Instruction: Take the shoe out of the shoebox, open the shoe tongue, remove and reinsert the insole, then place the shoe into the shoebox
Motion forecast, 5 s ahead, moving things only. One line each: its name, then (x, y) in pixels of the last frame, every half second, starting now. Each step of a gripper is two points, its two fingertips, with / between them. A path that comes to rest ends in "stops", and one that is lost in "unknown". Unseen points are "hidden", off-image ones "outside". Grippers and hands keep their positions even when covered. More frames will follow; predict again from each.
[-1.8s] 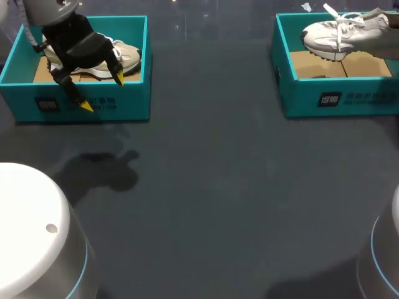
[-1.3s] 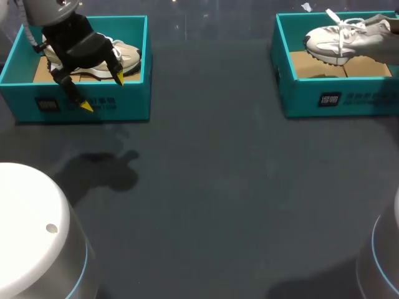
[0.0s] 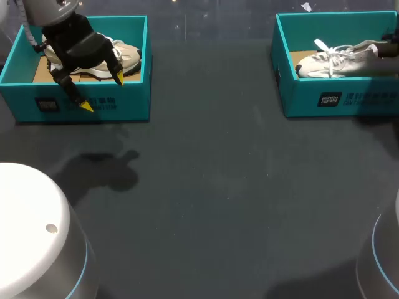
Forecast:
white sneaker: (348, 64) (348, 68) (348, 73) (348, 77) stops
robot's right gripper: outside outside (394, 77)/(398, 77) (397, 79)/outside (395, 84)/outside (390, 84)/outside (388, 81)/outside (381, 79)/outside (379, 67)/outside (378, 52)/outside (379, 49)/outside

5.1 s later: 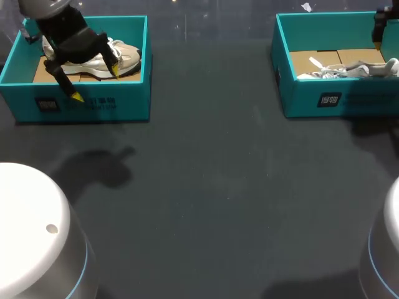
robot's left gripper: (112, 78)/(83, 100) (84, 44)/(49, 55) (79, 46)/(43, 55) (55, 30)/(21, 33) (58, 25)/(25, 26) (54, 19)/(23, 18) (57, 27)/(27, 26) (59, 35)/(30, 34) (61, 40)/(34, 39) (57, 46)/(36, 45) (55, 52)/(38, 50)

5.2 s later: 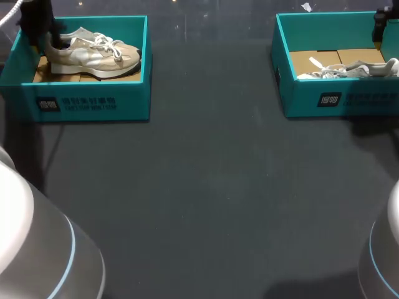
beige sneaker: (90, 55) (90, 58) (89, 49) (85, 36) (81, 24) (77, 11) (82, 44) (82, 55) (109, 100) (137, 145) (159, 161)
robot's left gripper: (55, 54)/(40, 53) (49, 54)/(44, 54) (48, 49)/(43, 49) (41, 28)/(36, 28) (31, 10)/(26, 10) (22, 16)/(15, 16) (22, 45)/(15, 45) (21, 56)/(14, 56) (48, 102)/(41, 102) (72, 136)/(65, 135) (83, 142)/(76, 142)

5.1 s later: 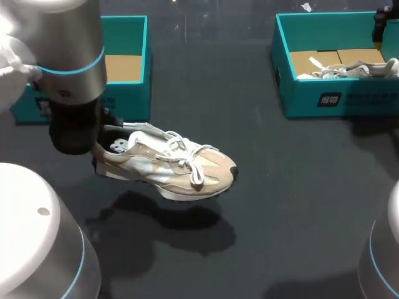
beige sneaker: (163, 163) (196, 176) (226, 188) (236, 193) (240, 195) stops
robot's left gripper: (92, 145)/(84, 144) (130, 157)/(123, 156) (161, 172)/(155, 171) (172, 174)/(165, 173) (178, 179)/(172, 178) (183, 182)/(177, 182) (183, 186)/(176, 185) (200, 179)/(168, 175) (190, 151)/(152, 158) (160, 135)/(121, 154) (152, 138)/(118, 161)

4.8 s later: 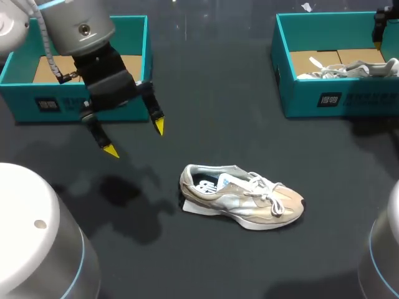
robot's left gripper: (157, 135)/(119, 155) (140, 141)/(111, 166) (132, 144)/(110, 168) (122, 161)/(104, 185) (120, 162)/(105, 186) (120, 167)/(107, 193) (132, 168)/(120, 195) (149, 169)/(137, 195) (152, 169)/(141, 195) (169, 172)/(161, 198) (183, 176)/(176, 202)

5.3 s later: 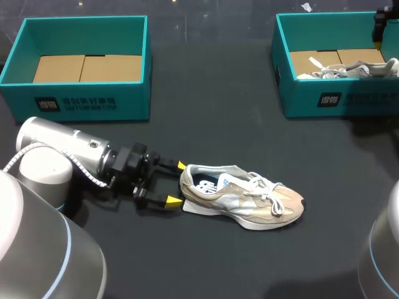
beige sneaker: (240, 197) (240, 197) (240, 197) (239, 195) (238, 193) (237, 190) stops
robot's left gripper: (189, 176)/(181, 202) (197, 177)/(190, 203) (204, 179)/(197, 205) (209, 182)/(202, 206) (206, 181)/(202, 205) (203, 180)/(200, 205) stops
robot's right gripper: (379, 49)/outside (379, 49)/outside (379, 49)/outside (379, 49)/outside (379, 49)/outside (379, 49)/outside (379, 49)/outside (379, 49)/outside (353, 54)/(388, 51) (318, 69)/(355, 68) (300, 78)/(337, 77)

